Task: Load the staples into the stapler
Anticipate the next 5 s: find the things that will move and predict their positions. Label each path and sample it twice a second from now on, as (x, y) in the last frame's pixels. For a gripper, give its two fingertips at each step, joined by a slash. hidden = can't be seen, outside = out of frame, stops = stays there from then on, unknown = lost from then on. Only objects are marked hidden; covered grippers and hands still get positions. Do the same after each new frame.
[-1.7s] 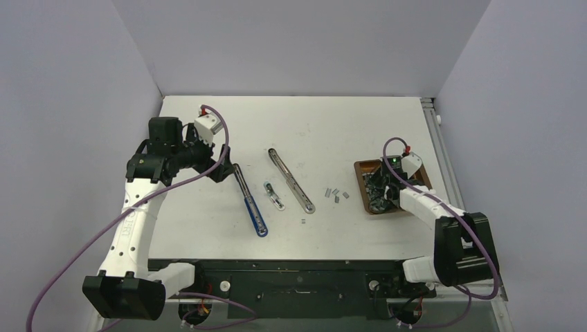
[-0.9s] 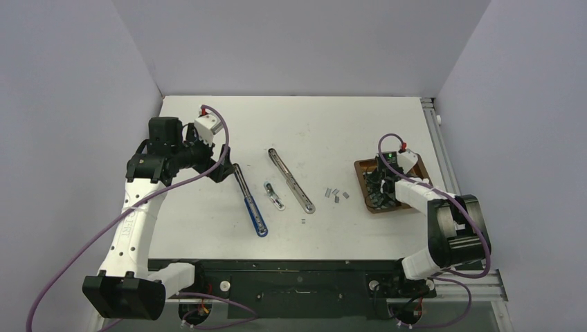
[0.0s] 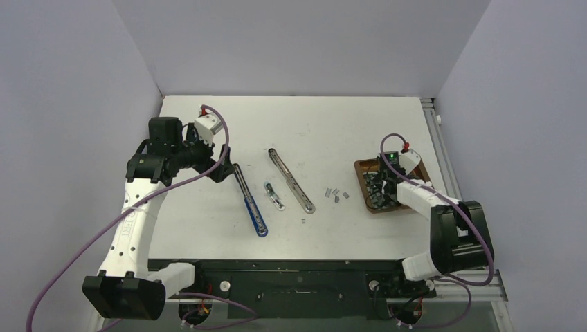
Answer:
robot's right gripper: (380, 181)/(383, 183) (378, 177)/(380, 179) (351, 188)/(354, 189) (344, 211)/(348, 212) (344, 212)/(353, 214) (346, 204)/(357, 206) (328, 213)/(340, 213) (327, 213)/(337, 213) (329, 213)/(339, 213) (331, 212)/(335, 212) (324, 214)/(327, 215)

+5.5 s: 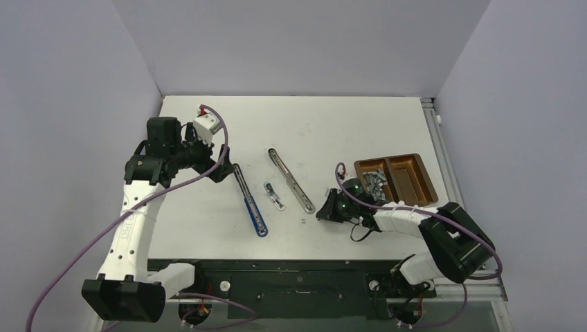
robot's right gripper: (318, 216)/(320, 216) (320, 214)/(326, 215) (326, 213)/(331, 214) (331, 217)/(337, 218) (322, 214)/(333, 214) (317, 216)/(328, 216) (312, 216)/(323, 215) (318, 216)/(326, 215) (324, 218)/(332, 217) (324, 216)/(333, 214) (322, 214)/(330, 212)

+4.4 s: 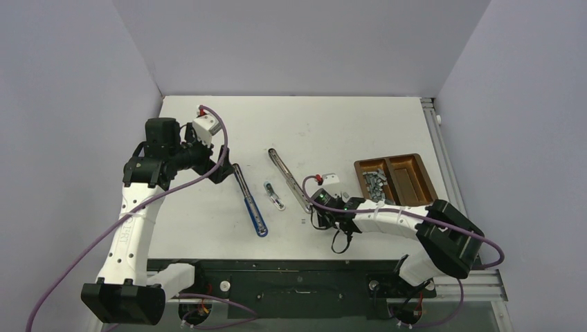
robot's left gripper: (213, 152)/(235, 168) (213, 152)/(235, 168) (213, 152)/(235, 168) (219, 147)/(236, 174) (254, 148)/(256, 176) (277, 147)/(275, 168) (280, 147)/(279, 159) (281, 153)/(280, 160) (280, 157)/(279, 162) (279, 160)/(278, 162) (283, 186)/(281, 188)
robot's right gripper: (323, 218)/(333, 216) (321, 214)/(330, 211) (323, 214)/(328, 213) (320, 211)/(324, 210) (298, 185)/(301, 185) (287, 161)/(287, 162) (283, 164)/(283, 165) (279, 167)/(278, 168) (277, 166)/(276, 167) (277, 165)/(276, 167) (301, 145)/(305, 150)

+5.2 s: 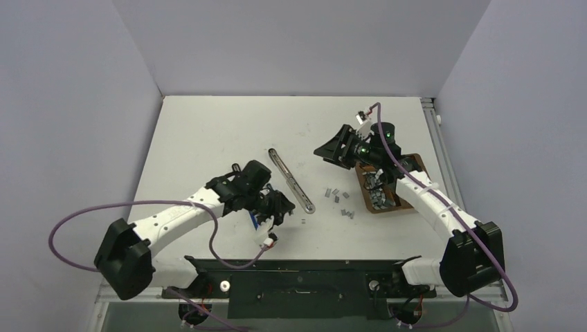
robot's left gripper: (293, 208)/(291, 209) (292, 224)/(289, 225) (295, 227)/(293, 227) (297, 226)/(290, 226) (300, 202)/(288, 205) (270, 151)/(269, 180) (244, 145)/(263, 170) (250, 153)/(268, 177) (252, 157)/(270, 182) stops
robot's right gripper: (314, 153)/(322, 158) (325, 162)/(335, 167) (327, 165)/(337, 171) (329, 166)/(339, 172) (325, 175)/(340, 178) (312, 197)/(326, 196) (311, 201)/(324, 201) (300, 214)/(311, 209) (297, 224)/(305, 217) (295, 220)/(305, 213) (296, 219)/(305, 214)

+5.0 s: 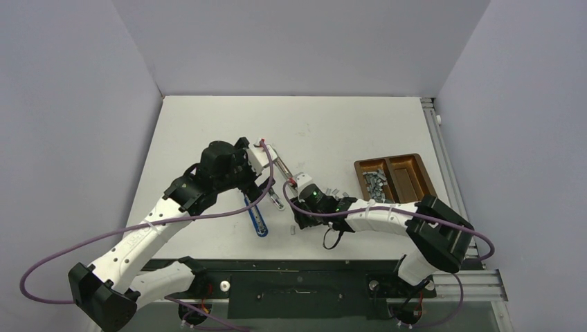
robot's right gripper: (296, 219)/(305, 214) (299, 219)/(306, 215) (308, 218)/(314, 215) (299, 223)/(308, 216) stops

